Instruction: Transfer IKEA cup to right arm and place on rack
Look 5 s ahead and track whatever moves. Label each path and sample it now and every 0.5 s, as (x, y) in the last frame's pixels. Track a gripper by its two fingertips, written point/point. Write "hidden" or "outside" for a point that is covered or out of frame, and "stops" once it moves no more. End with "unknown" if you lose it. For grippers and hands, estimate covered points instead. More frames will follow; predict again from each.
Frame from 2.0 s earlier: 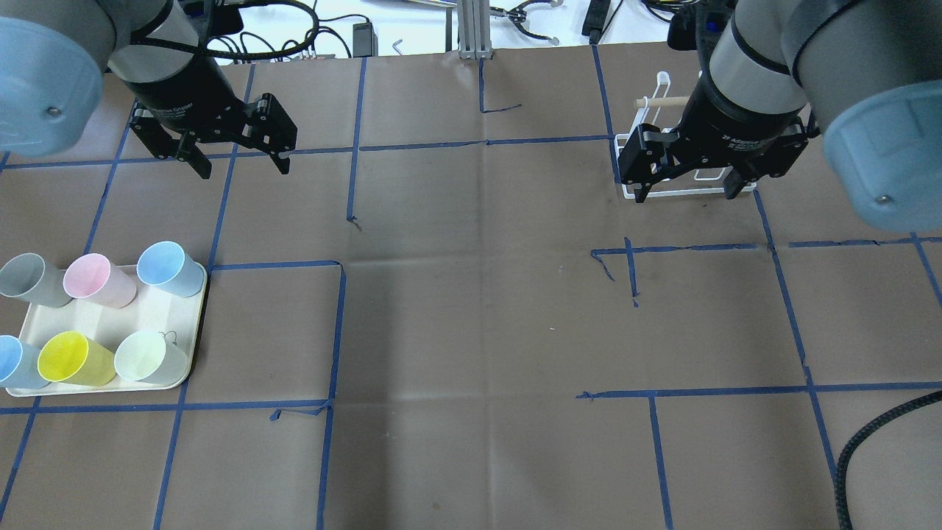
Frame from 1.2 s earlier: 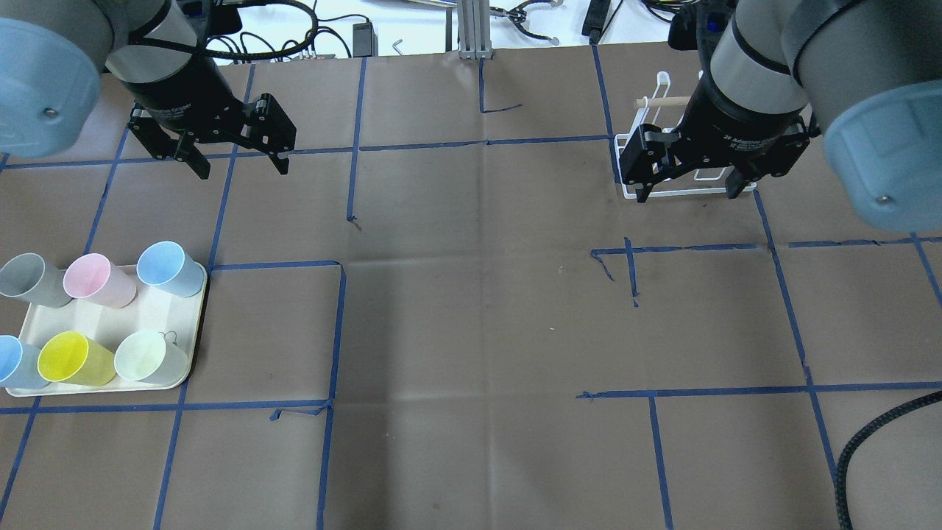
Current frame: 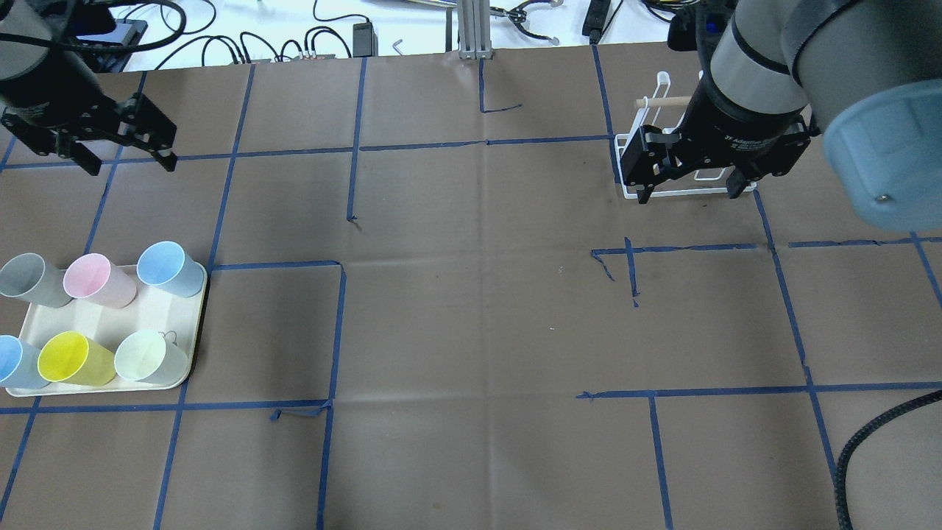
light blue cup: (172, 269) (172, 269) (172, 269) (172, 269) (172, 269) (172, 269) (172, 270) (169, 271) (145, 256) (150, 198) (229, 161)
robot's left gripper: (99, 170)/(169, 166) (43, 190)/(110, 184) (89, 223)/(151, 214) (141, 245)/(197, 239) (155, 252)/(208, 250) (163, 262)/(215, 260) (171, 264)/(210, 262) (182, 264)/(183, 264) (160, 251)/(161, 250) (164, 188)/(165, 188) (242, 146)/(244, 146)
robot's right gripper: (643, 197)/(724, 193) (639, 196)/(720, 193) (614, 168)/(689, 170) (581, 134)/(650, 151) (546, 125)/(604, 155) (525, 111)/(570, 154) (531, 77)/(561, 137) (540, 63)/(559, 131) (545, 63)/(563, 131) (545, 64)/(563, 132) (545, 72)/(560, 142)

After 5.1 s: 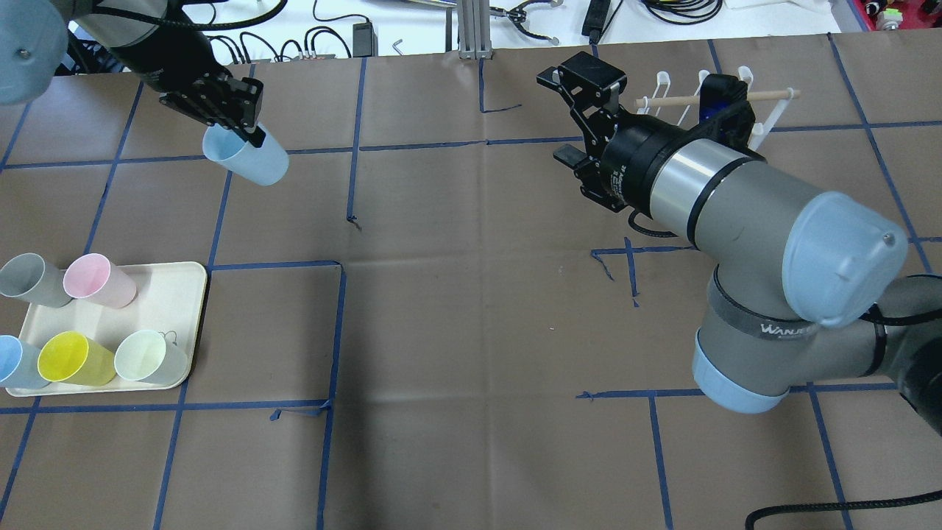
light blue cup: (246, 153) (322, 106) (386, 66) (425, 115) (450, 144) stops
robot's left gripper: (259, 140)/(261, 140) (341, 70)/(342, 70) (386, 70)/(387, 70) (417, 135)/(418, 135) (456, 169)/(457, 170) (458, 169)/(459, 170) (459, 169)/(459, 170) (458, 169)/(459, 170) (458, 168)/(459, 169) (457, 167)/(458, 168) (451, 160)/(462, 170)
robot's right gripper: (545, 77)/(558, 147) (541, 111)/(552, 179) (537, 127)/(546, 194) (525, 133)/(529, 203) (519, 127)/(521, 198) (508, 129)/(510, 200) (492, 111)/(494, 182) (479, 101)/(482, 172) (470, 108)/(475, 178) (466, 114)/(470, 175) (464, 117)/(467, 168)

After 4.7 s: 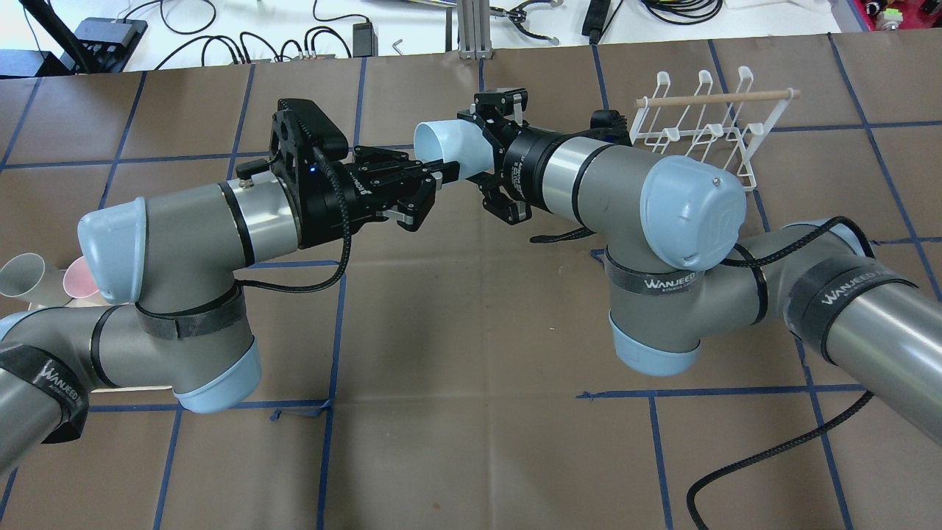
light blue cup: (456, 149) (455, 147) (455, 144) (465, 129) (520, 106) (595, 74) (656, 41) (673, 31) (678, 33) (675, 38) (672, 50)
robot's left gripper: (457, 167)/(458, 168) (446, 156)/(464, 171) (415, 143)/(458, 173) (332, 116)/(380, 135) (252, 114)/(308, 113) (218, 135)/(283, 124) (204, 172)/(279, 160) (194, 196)/(271, 186) (124, 249)/(198, 245) (75, 290)/(144, 290) (75, 315)/(142, 315)
robot's right gripper: (464, 117)/(468, 171) (463, 116)/(467, 166) (463, 113)/(467, 164) (472, 97)/(475, 148) (520, 67)/(533, 114) (593, 36)/(620, 69) (650, 1)/(690, 14) (665, 1)/(707, 4) (669, 0)/(710, 3) (666, 12)/(705, 15) (659, 26)/(698, 28)

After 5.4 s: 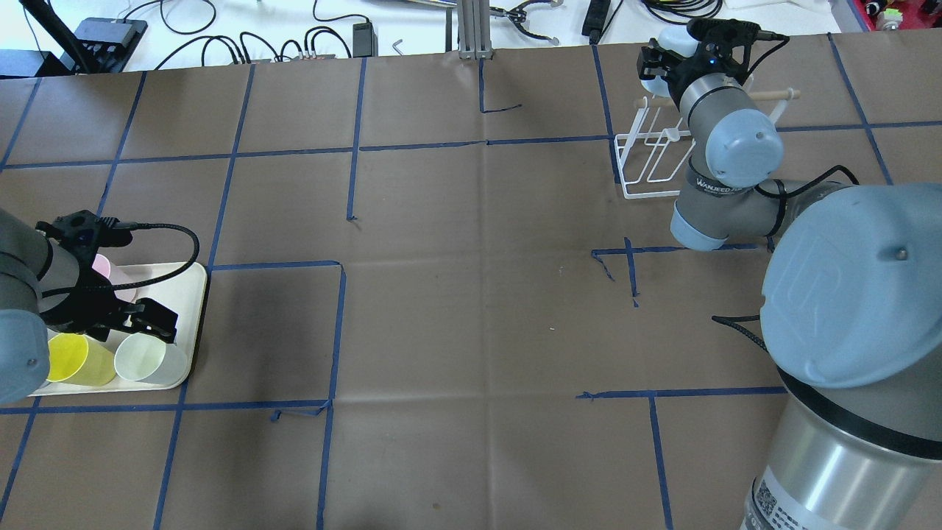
light blue cup: (667, 65) (659, 84) (654, 98) stops
off-white cup: (152, 358) (152, 358) (152, 358) (150, 358) (130, 348) (115, 285) (136, 187) (233, 96) (312, 50) (376, 69) (413, 103)
robot's left gripper: (109, 334)/(171, 335) (132, 351)/(190, 351) (136, 359)/(190, 357) (156, 361)/(175, 361) (148, 351)/(150, 351) (123, 284)/(124, 284) (148, 180)/(150, 180) (240, 94)/(241, 94) (320, 49)/(321, 50) (379, 85)/(380, 86) (425, 128)/(426, 129)
robot's right gripper: (654, 43)/(692, 46) (641, 46)/(694, 50) (646, 11)/(705, 14) outside (598, 31)/(653, 55) (535, 77)/(570, 122) (535, 92)/(548, 151) (538, 90)/(534, 158) (538, 91)/(527, 162) (528, 104)/(519, 175) (521, 115)/(515, 186)

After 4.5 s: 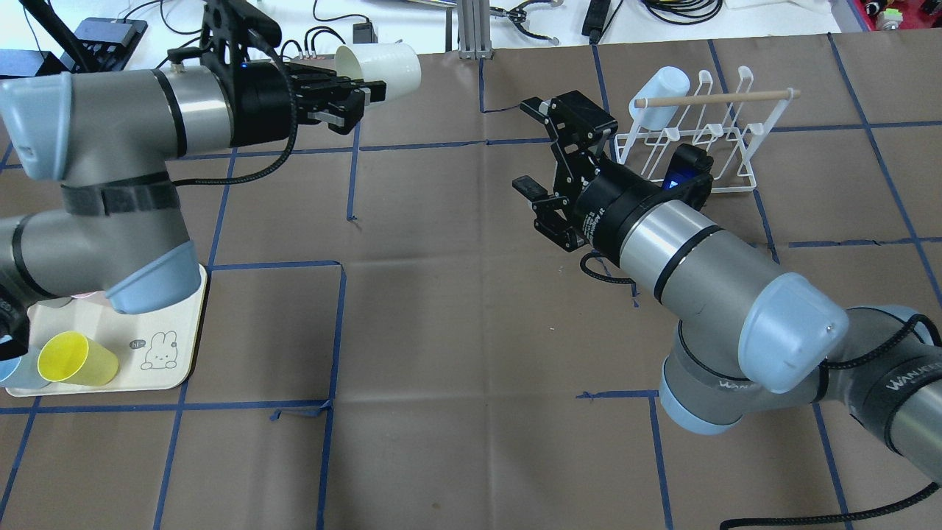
off-white cup: (378, 71) (415, 105) (422, 114) (422, 115) (422, 115) (422, 115) (421, 115) (420, 117) (418, 118) (417, 119) (431, 107)
robot's left gripper: (382, 87)/(383, 88) (426, 130)/(427, 130) (429, 137)/(430, 138) (429, 137)/(430, 138) (429, 137)/(430, 138) (429, 137)/(430, 138) (428, 136)/(430, 137) (428, 135)/(429, 136) (428, 134)/(429, 135) (415, 122)/(436, 139) (355, 103)/(401, 135)
robot's right gripper: (528, 104)/(519, 175) (521, 115)/(514, 186) (507, 107)/(502, 178) (485, 104)/(484, 173) (466, 87)/(469, 156) (437, 80)/(444, 148) (427, 74)/(434, 141) (420, 81)/(428, 143) (417, 86)/(423, 135) stops

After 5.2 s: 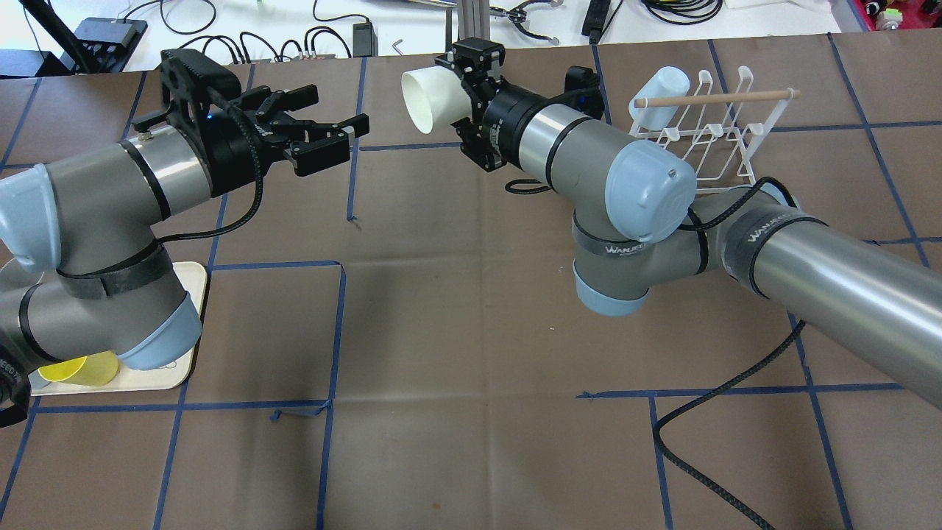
off-white cup: (442, 97) (530, 52) (620, 35) (708, 26) (741, 23) (750, 31) (748, 49) (744, 68) (740, 88) (734, 92) (732, 93)
robot's left gripper: (320, 93)/(367, 120) (269, 110)/(322, 122) (245, 144)/(305, 145) (224, 175)/(294, 172) (217, 192)/(289, 189) (213, 202)/(286, 196) stops
robot's right gripper: (444, 60)/(447, 110) (533, 11)/(536, 60) outside/(631, 35) outside/(735, 11) outside (737, 2)/(778, 4) (741, 28)/(780, 30) (733, 47)/(774, 50) (733, 34)/(788, 38) outside/(803, 0) (740, 5)/(803, 12)

